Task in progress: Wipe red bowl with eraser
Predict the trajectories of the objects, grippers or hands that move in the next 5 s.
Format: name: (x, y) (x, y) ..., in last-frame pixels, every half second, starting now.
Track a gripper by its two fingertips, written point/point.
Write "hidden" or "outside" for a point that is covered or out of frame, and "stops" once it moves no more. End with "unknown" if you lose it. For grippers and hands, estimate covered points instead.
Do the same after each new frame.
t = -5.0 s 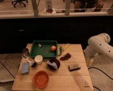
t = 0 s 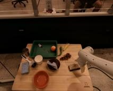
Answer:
robot's right gripper: (82, 73)/(76, 62) (82, 73)/(76, 63) (82, 74)/(76, 63) (82, 74)/(76, 64) (82, 74)/(76, 64) (82, 74)/(76, 64) (82, 74)/(76, 64) (82, 74)/(76, 64) (82, 74)/(76, 64) (81, 73)/(77, 66) (80, 70)/(79, 68)

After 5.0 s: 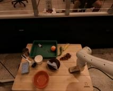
wood-backed eraser: (75, 69) (73, 70) (70, 71) (68, 72) (66, 74) (64, 75) (62, 76) (60, 77) (57, 78) (55, 79) (53, 80)
robot's right gripper: (80, 70)/(79, 68) (80, 69)/(79, 68) (79, 69)/(79, 68) (77, 69)/(76, 68) (74, 69)/(73, 68) (72, 70)/(71, 69) (70, 71)/(69, 70) (66, 72)/(65, 72) (63, 73)/(62, 73) (59, 74)/(58, 74) (55, 75)/(54, 74)

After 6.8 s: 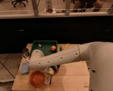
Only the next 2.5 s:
wood-backed eraser: (48, 79) (45, 78) (43, 78) (41, 79) (42, 78) (42, 77)
robot's right gripper: (49, 74)/(48, 74) (46, 73)/(45, 73) (44, 73)/(43, 73) (43, 74)/(42, 74) (45, 74)/(44, 73) (44, 73)/(43, 72)

